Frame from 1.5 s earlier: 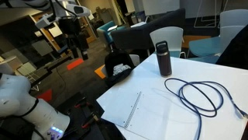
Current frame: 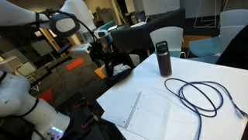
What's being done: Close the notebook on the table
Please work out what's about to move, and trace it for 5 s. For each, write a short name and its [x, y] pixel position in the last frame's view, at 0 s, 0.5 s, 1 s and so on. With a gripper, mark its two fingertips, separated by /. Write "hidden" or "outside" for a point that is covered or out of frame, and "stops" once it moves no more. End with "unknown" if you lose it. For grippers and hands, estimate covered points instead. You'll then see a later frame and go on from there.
gripper: [110, 68]/[101, 67] [117, 76]/[108, 74] [118, 76]/[109, 74] [117, 78]/[110, 76] [118, 83]/[112, 81] [121, 87]/[116, 85] [124, 89]/[118, 87] [125, 90]/[119, 88] [124, 89]/[122, 88] [123, 88]/[123, 88] [122, 88]/[122, 88]

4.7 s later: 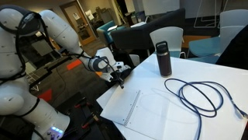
purple spiral notebook: [136, 111] [137, 113] [141, 116] [142, 118] [144, 119] [153, 120] [162, 120] [168, 121] [171, 121] stops
gripper: [123, 88]/[123, 88] [123, 88]/[122, 88] [124, 87]/[124, 87] [125, 87]/[125, 87] [128, 88]/[128, 88] [136, 88]/[135, 88] [146, 90]/[145, 90] [159, 88]/[151, 91] [153, 88]/[137, 92] [132, 87]/[117, 85] [123, 86]/[111, 80]

